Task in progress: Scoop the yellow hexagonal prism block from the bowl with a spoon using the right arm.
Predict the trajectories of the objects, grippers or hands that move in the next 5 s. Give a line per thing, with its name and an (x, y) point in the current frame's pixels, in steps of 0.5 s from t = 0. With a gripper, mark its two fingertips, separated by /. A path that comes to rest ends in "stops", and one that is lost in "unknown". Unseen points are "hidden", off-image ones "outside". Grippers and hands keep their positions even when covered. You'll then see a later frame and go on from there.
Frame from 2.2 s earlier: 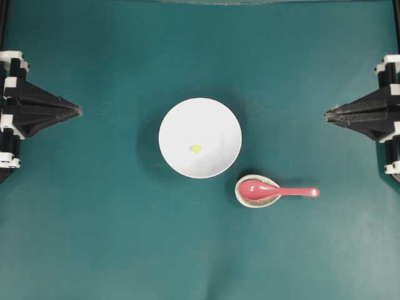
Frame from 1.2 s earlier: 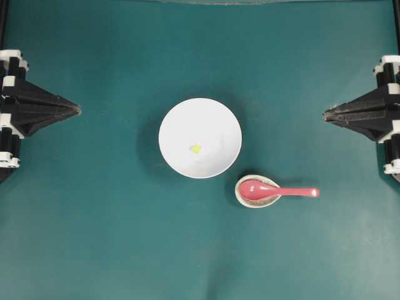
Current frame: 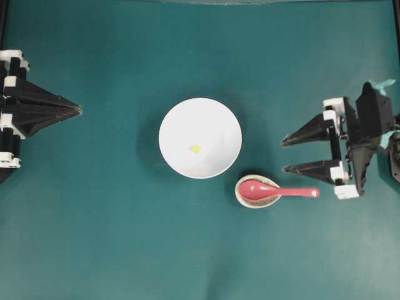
right gripper: (281, 144)/(283, 169) (283, 159)/(284, 183) (285, 173)/(286, 196) (283, 177)/(284, 199) (281, 180)/(282, 202) (281, 181)/(283, 204) (281, 181)/(283, 204) (282, 180)/(283, 203) (282, 180)/(283, 202) (282, 182)/(283, 201) (282, 187)/(283, 198)

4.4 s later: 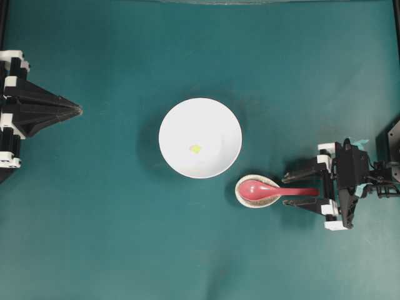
red soup spoon: (274, 191) (273, 194) (273, 193) (265, 167) (258, 147) (247, 134) (232, 127) (229, 126) (229, 135) (226, 139) (219, 139)
right gripper: (282, 180)/(283, 202) (282, 187)/(283, 198) (282, 186)/(283, 197) (279, 159)/(279, 171) (276, 138)/(276, 150) (265, 125)/(264, 135) (246, 119)/(245, 129) (240, 120)/(238, 130) (239, 128)/(237, 138) (234, 131)/(233, 141) (229, 132)/(227, 142)

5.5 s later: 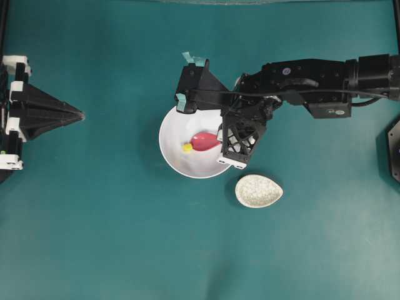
red soup spoon: (214, 139) (206, 139) (198, 138) (192, 138) (192, 137) (191, 140) (193, 141) (194, 142) (198, 137) (203, 128) (208, 119)
yellow hexagonal block: (188, 148) (180, 148) (171, 148) (166, 146) (166, 146) (165, 148) (168, 146) (171, 144) (176, 137) (182, 126) (189, 116)
right gripper: (223, 133)/(221, 142) (215, 133)/(213, 142) (208, 132)/(206, 141) (203, 131)/(201, 140) (202, 131)/(201, 140) (202, 134)/(200, 143) (203, 135)/(202, 144) (205, 136)/(203, 146) (210, 131)/(208, 141) (217, 122)/(215, 132) (224, 114)/(221, 124)

